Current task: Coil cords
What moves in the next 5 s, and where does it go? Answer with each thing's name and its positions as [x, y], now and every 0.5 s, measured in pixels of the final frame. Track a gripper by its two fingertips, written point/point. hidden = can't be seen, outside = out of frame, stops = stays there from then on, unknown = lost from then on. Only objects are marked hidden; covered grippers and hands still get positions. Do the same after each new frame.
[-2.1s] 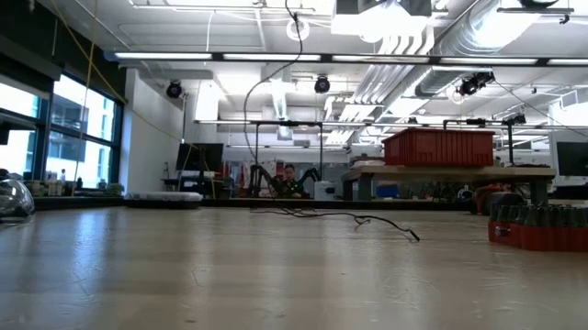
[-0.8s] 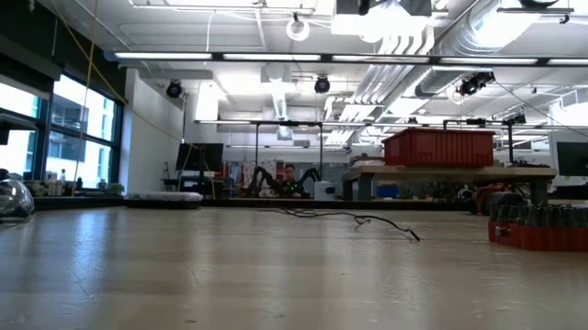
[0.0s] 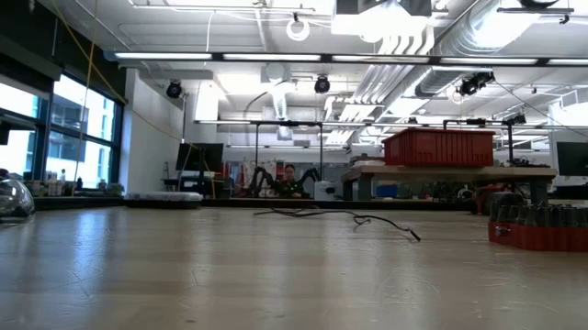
black cord: [300, 169] [270, 167] [303, 179] [343, 166] [300, 174] [274, 165] [301, 183] [322, 167] [294, 168] [292, 171] [307, 176]

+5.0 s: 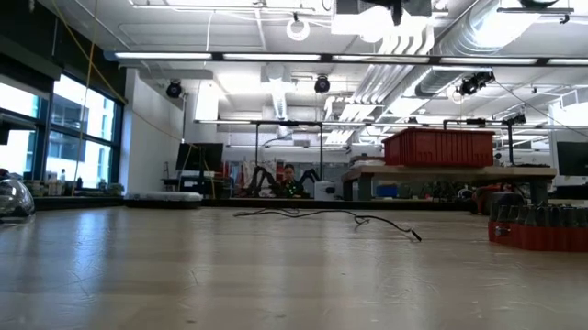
black cord: [307, 176] [297, 167] [287, 167] [301, 167] [273, 165] [289, 169] [297, 167] stops
black robot gripper: outside outside outside [292, 58]/[295, 63] [315, 21]/[320, 34] outside [286, 5]/[288, 7] outside outside outside outside

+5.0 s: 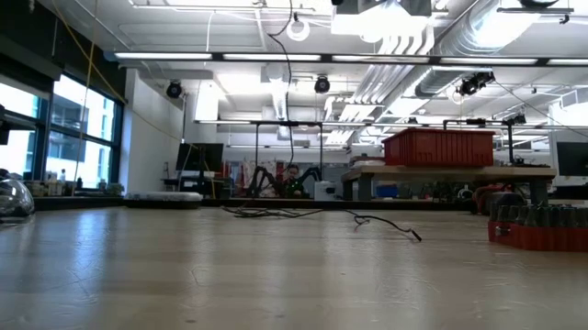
black cord: [299, 166] [301, 167] [291, 166] [293, 166] [294, 166] [296, 166] [298, 167] [302, 168] [305, 169] [311, 170] [313, 171]

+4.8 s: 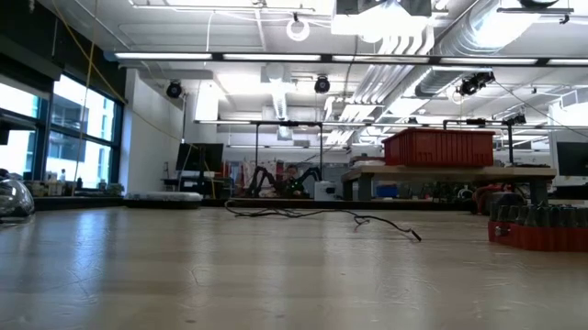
black cord: [315, 171] [309, 170] [303, 169] [291, 165] [294, 165] [296, 164] stops

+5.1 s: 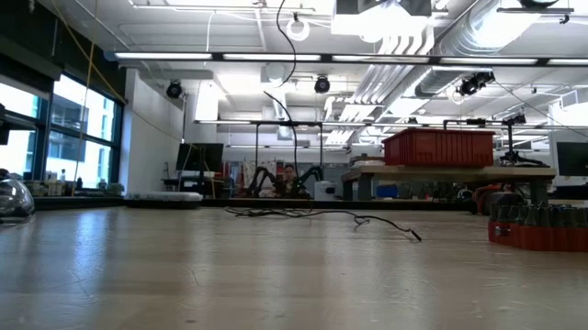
black cord: [299, 164] [304, 164] [315, 166] [314, 166] [298, 167] [307, 170] [322, 171] [286, 169] [308, 168] [327, 169] [320, 176]

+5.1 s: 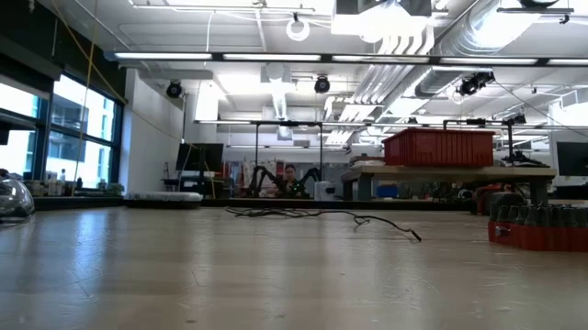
black cord: [318, 177] [301, 171] [316, 176] [337, 176] [351, 171] [350, 167] [317, 172] stops
black robot gripper: outside [298, 54]/[300, 60] [341, 42]/[345, 47] outside outside outside outside outside outside outside outside

